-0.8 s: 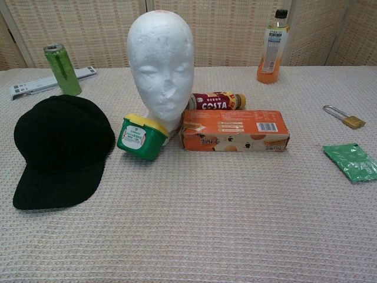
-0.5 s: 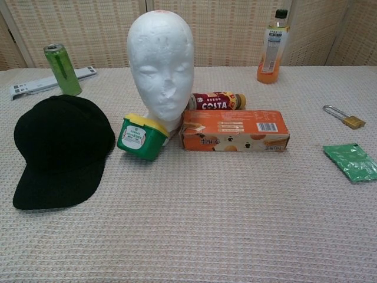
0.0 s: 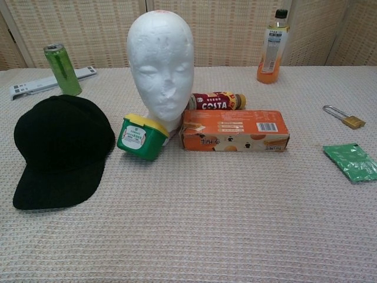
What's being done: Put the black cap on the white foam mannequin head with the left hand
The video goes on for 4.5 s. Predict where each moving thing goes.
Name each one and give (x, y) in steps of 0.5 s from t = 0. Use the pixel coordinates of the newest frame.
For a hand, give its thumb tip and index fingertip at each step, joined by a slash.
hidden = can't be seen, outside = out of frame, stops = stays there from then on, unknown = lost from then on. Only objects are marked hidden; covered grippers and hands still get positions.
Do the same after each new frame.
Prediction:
black baseball cap: (63, 150) (63, 150) (63, 150) (65, 147) (68, 141) (69, 104) (67, 43) (111, 13) (153, 17) (164, 42)
left robot hand: outside (6, 258)/(24, 222) (37, 227)/(51, 198) (41, 210)/(54, 185) (44, 188)/(53, 169) (40, 131)/(50, 116) (26, 50)/(34, 33) outside (153, 54)/(154, 43) (140, 82)/(149, 22)

